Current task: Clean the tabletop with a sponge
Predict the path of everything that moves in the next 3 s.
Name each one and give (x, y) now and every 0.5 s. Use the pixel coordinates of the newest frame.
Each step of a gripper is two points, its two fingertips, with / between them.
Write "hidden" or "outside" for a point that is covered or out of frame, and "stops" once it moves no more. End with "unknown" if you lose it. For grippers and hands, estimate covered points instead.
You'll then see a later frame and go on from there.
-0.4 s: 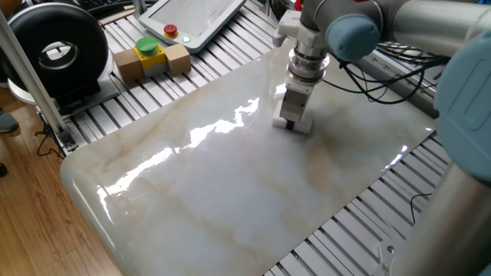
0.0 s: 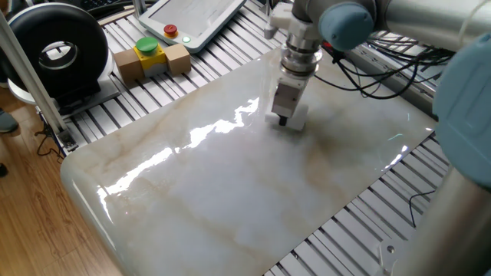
white sponge: (287, 115) (281, 118) (275, 120) (271, 120) (277, 108) (283, 103) (279, 107)
gripper: (287, 115)/(288, 113) (276, 115)/(277, 113) (270, 122)/(271, 120) (271, 118)/(272, 117) (277, 105)/(278, 103) (283, 102)/(284, 100) (279, 105)/(280, 103)

